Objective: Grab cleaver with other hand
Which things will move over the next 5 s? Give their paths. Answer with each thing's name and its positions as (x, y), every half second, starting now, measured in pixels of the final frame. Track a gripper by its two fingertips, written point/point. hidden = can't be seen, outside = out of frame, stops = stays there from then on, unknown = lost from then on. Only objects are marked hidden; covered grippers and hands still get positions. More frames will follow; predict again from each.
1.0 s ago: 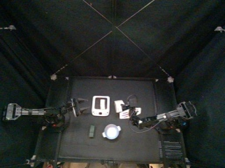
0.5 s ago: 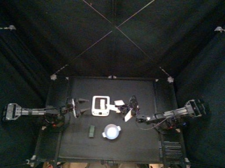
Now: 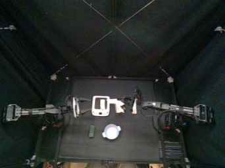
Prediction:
toy cleaver: (115, 101) (110, 100) (108, 101) (107, 100) (107, 101) stops
robot's left gripper: (89, 103)/(90, 112) (92, 94)/(94, 102) (97, 95)/(99, 103) (98, 98)/(98, 106) (101, 98)/(100, 107) (100, 100)/(99, 108) (99, 101)/(98, 109) (99, 102)/(98, 108) stops
robot's right gripper: (121, 105)/(123, 101) (118, 101)/(119, 97) (114, 102)/(115, 99) (114, 102)/(115, 98) (115, 105)/(115, 101) stops

